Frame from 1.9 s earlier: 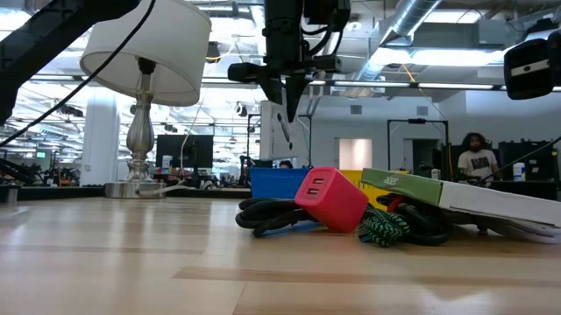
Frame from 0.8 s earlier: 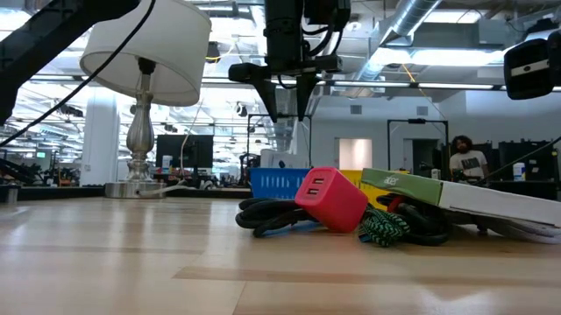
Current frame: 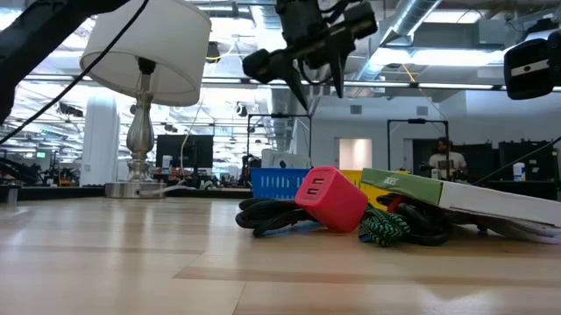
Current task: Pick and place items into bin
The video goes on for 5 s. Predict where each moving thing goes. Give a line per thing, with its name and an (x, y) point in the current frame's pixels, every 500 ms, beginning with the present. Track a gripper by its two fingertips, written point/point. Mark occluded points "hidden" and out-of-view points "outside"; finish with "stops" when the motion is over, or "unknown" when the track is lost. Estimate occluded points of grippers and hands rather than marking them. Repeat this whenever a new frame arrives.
robot's left gripper: (308, 108)/(337, 97) (302, 30)/(331, 14) outside outside outside outside outside outside outside outside outside
robot's right gripper: outside outside outside outside outside outside outside outside outside outside (471, 62)/(458, 61)

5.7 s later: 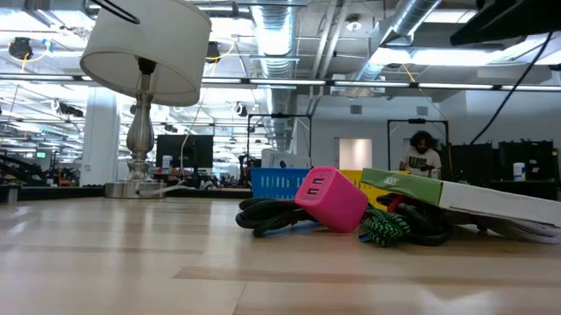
robot's right gripper: (481, 37)/(453, 41) (530, 83)/(482, 76) (547, 114)/(494, 102) outside/(532, 108) outside outside outside outside/(537, 22) outside outside outside/(528, 119)

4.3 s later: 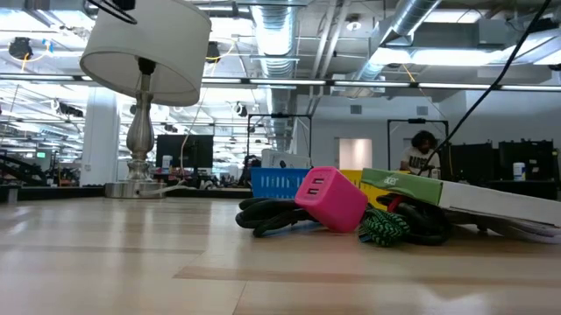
robot's left gripper: outside outside (110, 2)/outside (130, 47)/(109, 28) (127, 66)/(106, 50) (115, 105)/(92, 97) stops
robot's right gripper: outside outside/(547, 128) (537, 96)/(499, 92) outside/(539, 115) outside/(541, 123) outside/(524, 113) outside/(526, 56) outside outside outside/(559, 146) outside/(559, 139)

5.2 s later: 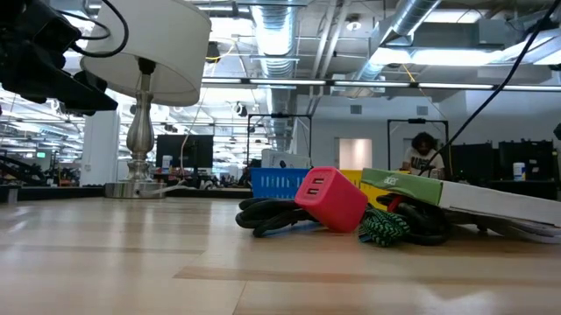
robot's right gripper: outside/(555, 137) (524, 78)/(477, 60) (404, 4)/(385, 17) (387, 4)/(362, 28) (396, 28)/(373, 61) (404, 85)/(380, 117) (388, 128)/(363, 151) (389, 139)/(362, 158) (408, 154)/(378, 174) stops

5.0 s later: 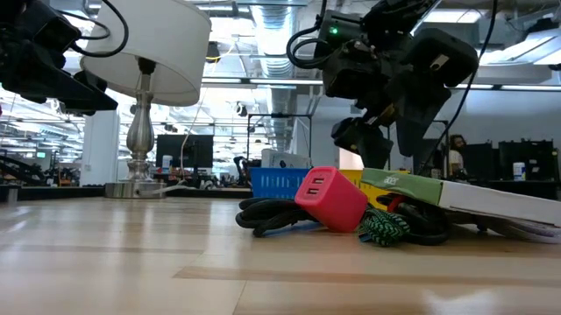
green and white Acer box: (469, 197) (469, 197) (472, 192) (475, 187) (477, 188) (479, 192) (480, 197) stops
robot's right gripper: (405, 153)/(374, 176) (403, 151)/(372, 174) (403, 170)/(373, 192) (402, 176)/(371, 197) (402, 175)/(372, 197) (406, 174)/(374, 196) (393, 163)/(364, 186) (407, 153)/(374, 177) (410, 153)/(377, 177) stops

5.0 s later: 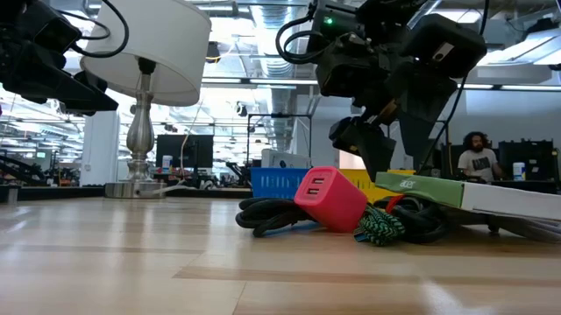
green and white Acer box: (480, 197) (480, 197) (480, 197) (480, 196) (482, 194) (488, 199) (492, 184) (489, 183) (485, 211) stops
coiled black cable with red strap: (409, 220) (409, 220) (409, 220) (410, 220) (412, 221) (422, 222) (435, 221) (472, 218) (482, 219) hidden hidden
robot's right gripper: (412, 153)/(378, 179) (412, 153)/(377, 179) (412, 157)/(377, 181) (416, 168)/(381, 191) (416, 178)/(379, 201) (403, 184)/(387, 195) (391, 190)/(390, 190) (394, 194)/(394, 194) (391, 185)/(391, 185) (396, 148)/(396, 148) (448, 81)/(450, 83)

